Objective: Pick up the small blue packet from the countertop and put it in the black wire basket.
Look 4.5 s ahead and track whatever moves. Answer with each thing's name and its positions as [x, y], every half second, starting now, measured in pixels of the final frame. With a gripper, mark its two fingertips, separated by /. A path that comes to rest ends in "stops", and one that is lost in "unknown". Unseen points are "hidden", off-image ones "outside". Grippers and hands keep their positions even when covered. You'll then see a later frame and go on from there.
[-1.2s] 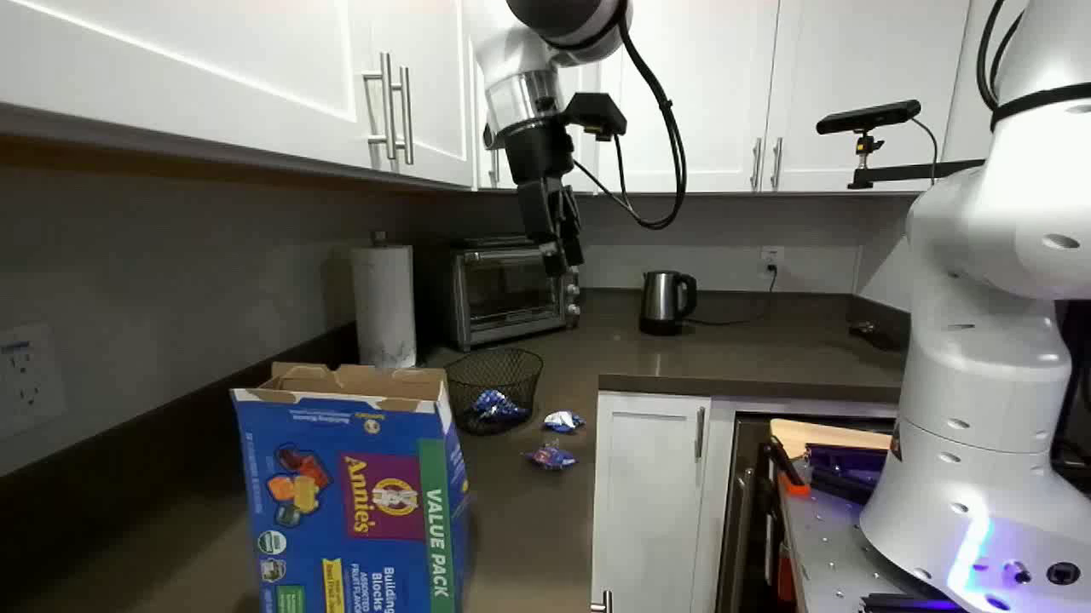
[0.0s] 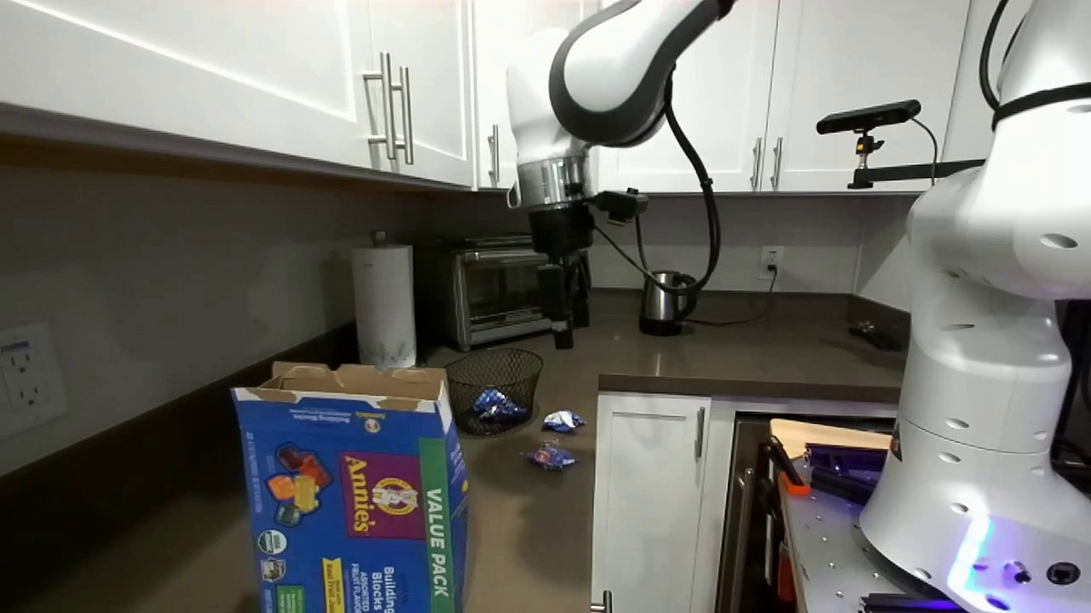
small blue snack packet: [551, 458] [551, 458] [551, 458] [551, 458] [551, 459] [553, 441] [556, 410] [551, 389] [536, 380] [521, 371]
black robot gripper: [564, 349]/[581, 325] [568, 392]/[586, 362] [568, 433]/[587, 397] [549, 465]/[568, 428] [544, 474]/[557, 447] [547, 455]/[555, 438] [551, 423]/[557, 412] [547, 398]/[550, 392] [532, 383]/[535, 377] [517, 368]/[520, 362]

